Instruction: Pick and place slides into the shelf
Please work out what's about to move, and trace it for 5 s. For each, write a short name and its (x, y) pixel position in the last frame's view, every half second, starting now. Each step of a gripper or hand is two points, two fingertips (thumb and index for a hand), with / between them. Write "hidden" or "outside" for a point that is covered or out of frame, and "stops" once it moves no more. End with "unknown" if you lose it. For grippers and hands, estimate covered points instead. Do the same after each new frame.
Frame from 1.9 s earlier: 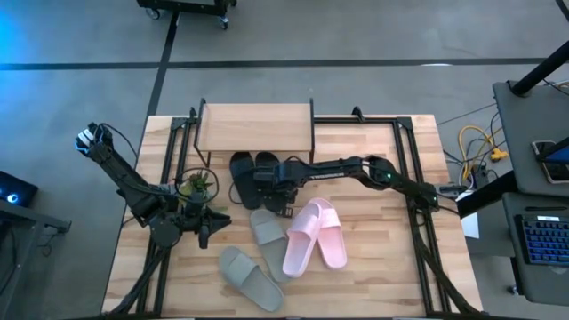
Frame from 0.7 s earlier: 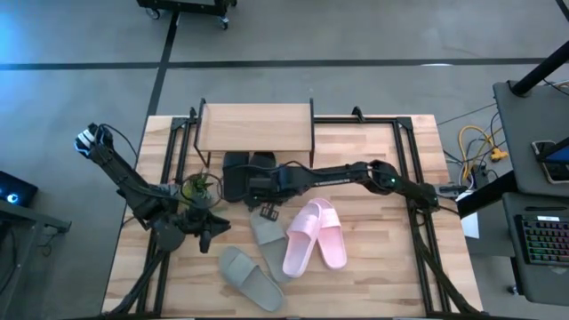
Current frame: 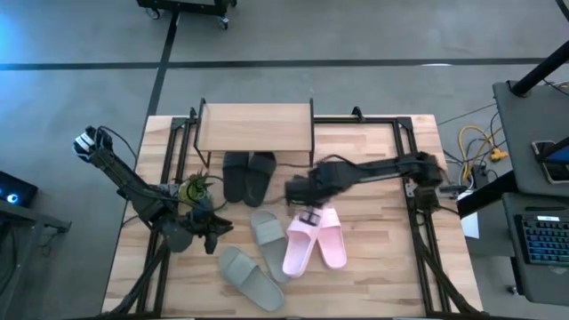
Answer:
robot's left gripper: (233, 224)/(234, 227) (231, 209)/(232, 212) (204, 159)/(207, 161) (173, 140)/(176, 139) (202, 146)/(205, 146) (213, 124)/(216, 124) (214, 140)/(216, 141) (226, 177)/(226, 178) (231, 208)/(231, 208) (233, 213)/(233, 213) (233, 196)/(233, 196)
robot's right gripper: (313, 199)/(313, 199) (334, 205)/(334, 205) (332, 197)/(332, 197) (332, 188)/(332, 188) (332, 182)/(332, 182) (331, 182)/(331, 182) (325, 194)/(325, 194) (286, 190)/(286, 190) (274, 194)/(274, 194) stops

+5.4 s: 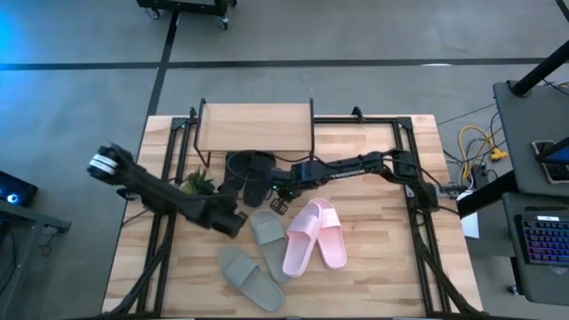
black slide: (236, 166) (236, 164) (233, 162) (229, 158) stops
black slide: (259, 179) (259, 179) (256, 173) (252, 165) (251, 162) (249, 162) (247, 161) (244, 161) (244, 161) (249, 164) (249, 164)
wooden shelf with black legs: (255, 130) (255, 130) (255, 130) (255, 126) (255, 125) (255, 129) (255, 130) (255, 130) (255, 130) (270, 126) (273, 124)
robot's left gripper: (238, 197)/(238, 197) (230, 219)/(230, 219) (224, 217)/(224, 217) (224, 215)/(224, 215) (223, 214)/(223, 214) (223, 214)/(223, 214) (223, 214)/(223, 214) (222, 213)/(222, 213) (222, 213)/(222, 213) (222, 214)/(222, 214) (223, 224)/(223, 224)
robot's right gripper: (282, 195)/(282, 195) (273, 197)/(273, 197) (265, 184)/(265, 184) (265, 154)/(265, 154) (263, 163)/(263, 163) (262, 165)/(262, 165) (262, 157)/(262, 157) (259, 158)/(259, 158) (280, 169)/(280, 169) (281, 194)/(281, 194) (273, 212)/(273, 212)

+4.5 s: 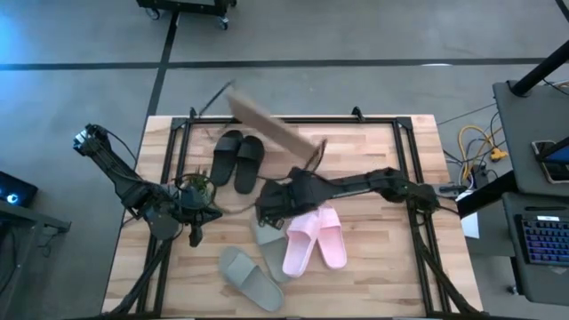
wooden shelf with black legs: (270, 126) (273, 124) (276, 123) (277, 122) (276, 122) (276, 124) (276, 124) (276, 124) (272, 123) (265, 121) (259, 119)
human hand: outside outside outside outside (338, 316)/(342, 308) outside outside (316, 318)/(321, 314) outside outside outside
robot's left gripper: (222, 214)/(222, 214) (223, 224)/(223, 224) (226, 221)/(226, 221) (220, 201)/(220, 201) (216, 187)/(216, 187) (217, 190)/(217, 190) (218, 192)/(218, 192) (217, 191)/(217, 191) (216, 190)/(216, 190) stops
robot's right gripper: (281, 194)/(281, 194) (273, 212)/(273, 212) (286, 145)/(289, 141) (300, 113)/(309, 102) (296, 115)/(304, 103) (295, 120)/(303, 108) (289, 126)/(296, 114) (289, 128)/(291, 119) (287, 124)/(288, 122) (278, 110)/(278, 108) (271, 121)/(271, 119)

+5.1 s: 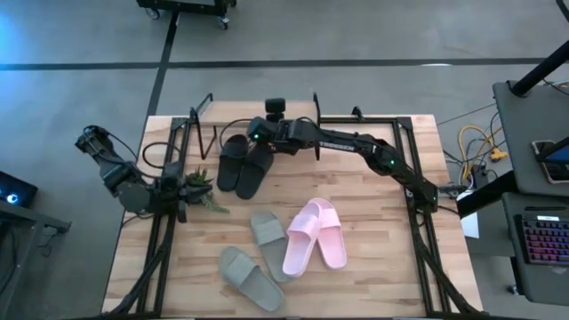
wooden shelf with black legs: (258, 119) (262, 116) (266, 121) (264, 133) (263, 140) stops
robot's left gripper: (213, 187)/(213, 187) (210, 186)/(210, 186) (211, 187)/(211, 187) (210, 189)/(210, 189) (209, 188)/(209, 188) (209, 188)/(209, 188) (211, 201)/(211, 201) (201, 228)/(201, 228) (205, 223)/(205, 223) stops
robot's right gripper: (273, 121)/(272, 119) (275, 125)/(275, 124) (278, 137)/(278, 134) (277, 158)/(276, 148) (274, 168)/(276, 155) (270, 183)/(274, 175) (255, 205)/(255, 205) (243, 203)/(243, 203) (244, 213)/(244, 213) (245, 203)/(245, 203) (252, 187)/(252, 187)

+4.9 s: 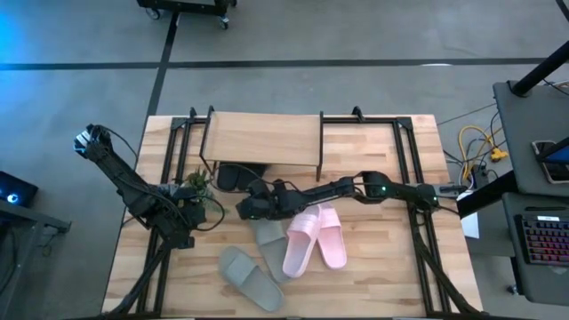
pink slide: (302, 239) (302, 239) (302, 239) (302, 239) (301, 238) (289, 225) (280, 208) (275, 195) (276, 187) stops
robot's right gripper: (251, 191)/(251, 191) (255, 204)/(255, 204) (285, 210)/(287, 206) (302, 239)/(303, 227) (304, 233)/(305, 223) (293, 214)/(293, 214) (274, 189)/(274, 189) (287, 180)/(287, 180) (284, 180)/(292, 175) (279, 209)/(287, 202) (269, 216)/(269, 216)

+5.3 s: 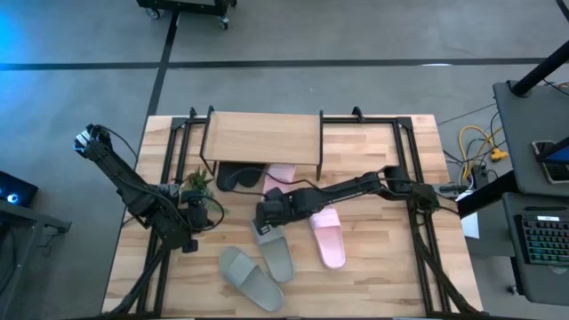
pink slide: (276, 188) (279, 177) stops
pink slide: (327, 233) (327, 233) (327, 233) (327, 233) (327, 233) (323, 226) (308, 219) (303, 201) stops
robot's right gripper: (271, 217)/(271, 217) (276, 196)/(277, 196) (293, 212)/(293, 211) (328, 233)/(329, 232) (334, 233)/(336, 222) (322, 215)/(323, 213) (305, 203)/(305, 203) (304, 183)/(305, 183) (303, 189)/(305, 184) (303, 197)/(307, 188) (309, 242)/(313, 239)

